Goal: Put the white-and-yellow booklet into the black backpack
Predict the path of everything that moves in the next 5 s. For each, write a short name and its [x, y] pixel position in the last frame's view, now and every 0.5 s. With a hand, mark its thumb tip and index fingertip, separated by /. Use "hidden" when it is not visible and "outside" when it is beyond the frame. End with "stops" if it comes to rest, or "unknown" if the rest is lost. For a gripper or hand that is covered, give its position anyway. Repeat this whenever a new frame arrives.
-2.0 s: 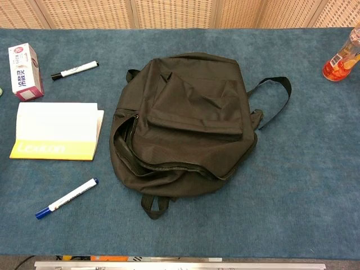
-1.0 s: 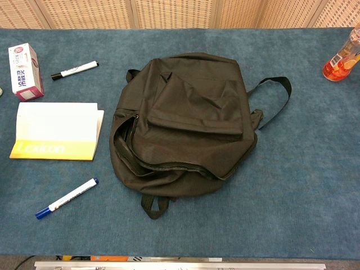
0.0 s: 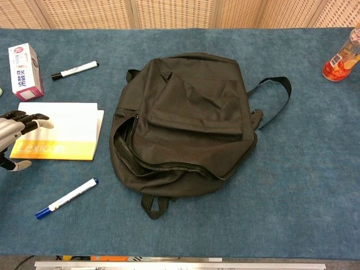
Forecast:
white-and-yellow booklet: [57, 131] [60, 132] [62, 133] [65, 126] [70, 113] [73, 104] [72, 100] [65, 98] [53, 99] [45, 95] [39, 95]
left robot hand: [30, 163]/[53, 127] [38, 162]/[60, 127] [41, 160]/[64, 126] [44, 151]/[64, 122] [50, 135]/[63, 117] [53, 122]/[61, 113] [52, 113]/[57, 107] [42, 103]/[49, 97] [24, 92]/[32, 86] [9, 83]/[16, 77] [0, 80]/[7, 73]

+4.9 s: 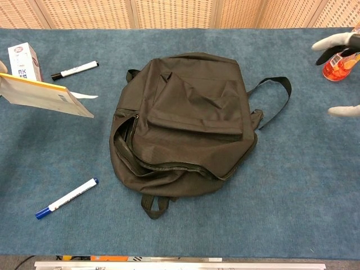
white-and-yellow booklet: [40, 94] [35, 97] [31, 98] [31, 99] [31, 97] [40, 94] [71, 91] [120, 104] [152, 98] [149, 93] [137, 86]
black backpack: [183, 125] [183, 125] [183, 125] [183, 125] [182, 125] [181, 124] [179, 121] [176, 116] [170, 107] [161, 100] [150, 93]
left robot hand: [0, 80]/[7, 73] outside outside outside outside outside [23, 69]/[31, 63] [81, 77]/[89, 72] [113, 71]/[121, 65] [115, 70]/[122, 64] [109, 70]/[115, 64]
right robot hand: [330, 111]/[313, 47] [239, 150]/[206, 96] [194, 173]/[161, 127] [178, 168]/[154, 130] [172, 125]/[157, 107] [172, 84]/[164, 78] [174, 55]/[171, 49] [162, 42]/[161, 35] [146, 27]/[147, 19] [139, 12]/[142, 7] [137, 0]/[141, 0]

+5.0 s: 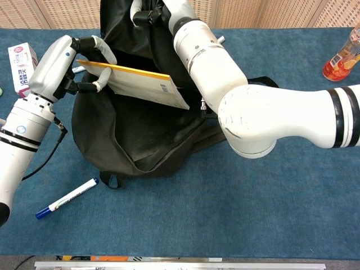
white-and-yellow booklet: [137, 84] [140, 94] [163, 110] [165, 114] [155, 94] [148, 114] [146, 116] stops
black backpack: [150, 92] [150, 93] [155, 96] [156, 97] [154, 93] [153, 92] [154, 93] [154, 107] stops
left robot hand: [109, 69]/[115, 64] [119, 83]/[125, 77] [148, 100]/[155, 96] [153, 109]/[155, 106] [128, 92]/[139, 57] [115, 87]/[122, 35] [83, 85]/[83, 24] [33, 87]/[26, 25] [13, 89]/[3, 27] outside outside
right robot hand: [137, 0]/[141, 0] [134, 0]/[138, 0] [134, 0]/[138, 0] [131, 0]/[135, 0] [134, 0]/[138, 0] [134, 0]/[138, 0] [134, 6]/[136, 0] [118, 86]/[111, 39] [179, 66]/[175, 1] [322, 47]/[316, 25] outside

